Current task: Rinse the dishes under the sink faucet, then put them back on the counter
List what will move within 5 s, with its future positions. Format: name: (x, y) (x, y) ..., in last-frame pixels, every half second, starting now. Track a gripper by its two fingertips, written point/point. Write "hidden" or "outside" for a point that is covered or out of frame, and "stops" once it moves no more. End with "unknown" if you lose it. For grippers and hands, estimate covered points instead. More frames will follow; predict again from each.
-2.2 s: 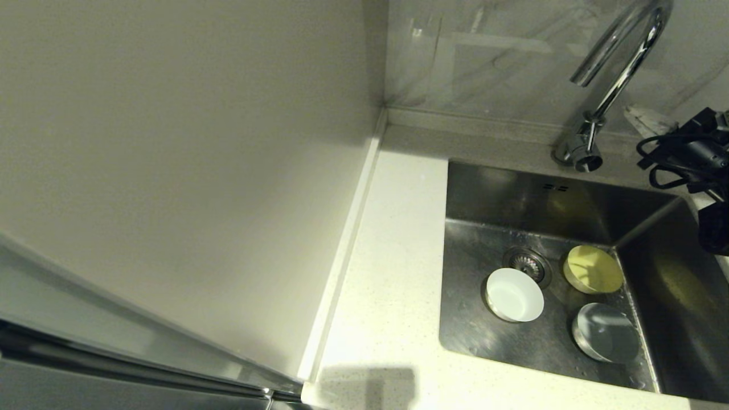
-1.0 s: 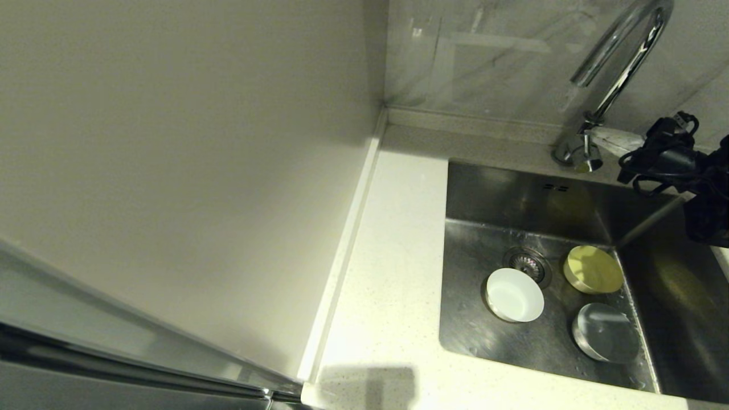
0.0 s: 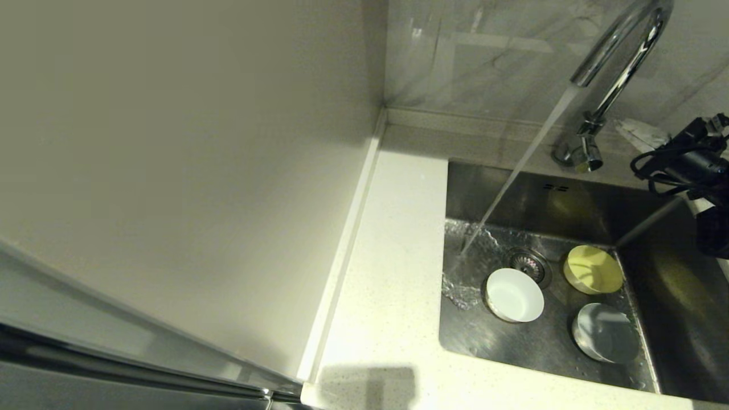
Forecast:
robot's right gripper: (619, 123)/(619, 124) (721, 92)/(720, 94) outside outside outside outside outside outside outside outside outside

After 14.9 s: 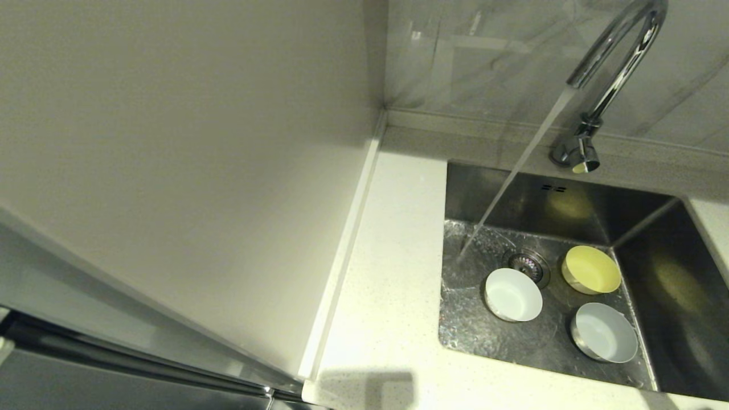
robot's right gripper: outside (688, 198)/(689, 199) (662, 182)/(662, 183) (641, 170)/(641, 171) (595, 160)/(595, 161) (569, 164)/(569, 164) (562, 168)/(563, 168) (558, 162)/(558, 162) (567, 149)/(567, 150) (577, 139)/(577, 139) (580, 143)/(580, 143)

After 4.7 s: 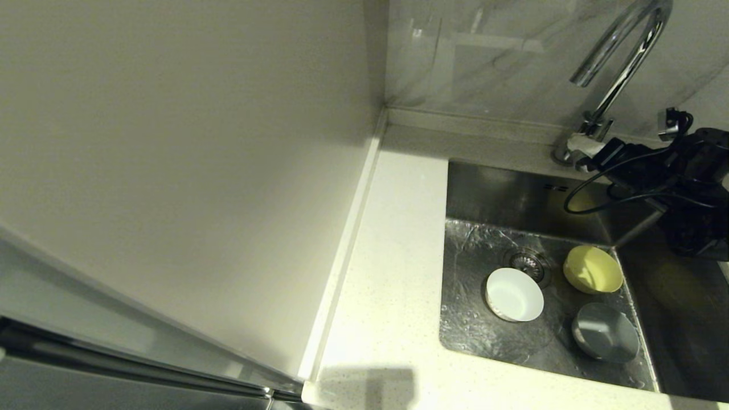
robot's right gripper: (577, 139)/(577, 139) (581, 152)/(581, 152) (612, 186)/(613, 187) outside outside (692, 286)/(694, 286) (629, 270)/(630, 270) (604, 266)/(605, 267) (585, 266)/(606, 271) (566, 257)/(602, 263) (555, 261)/(596, 264)

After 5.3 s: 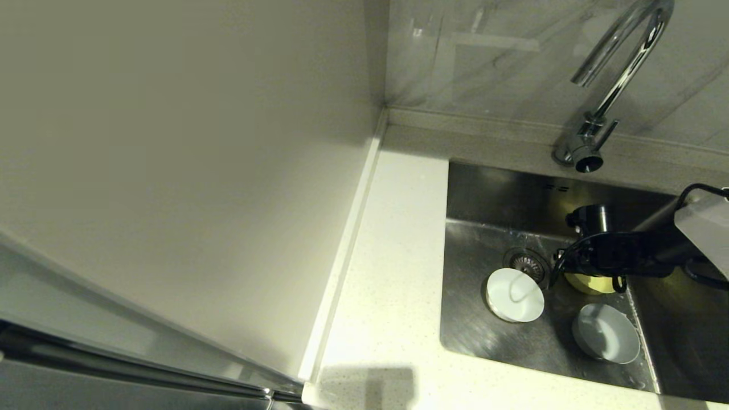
yellow bowl: (593, 270) (598, 271) (606, 273) hidden (598, 261) (593, 246) (587, 231) (594, 225) (647, 255) (724, 268) hidden
robot's right gripper: (555, 262)/(598, 265) (560, 261)/(590, 262) (573, 268)/(575, 268) (561, 263)/(563, 263) (567, 249)/(569, 249) (548, 219)/(549, 221) (575, 157)/(574, 159) (598, 166)/(596, 168) (644, 215)/(644, 217) (706, 240)/(708, 241) (726, 202)/(728, 202)

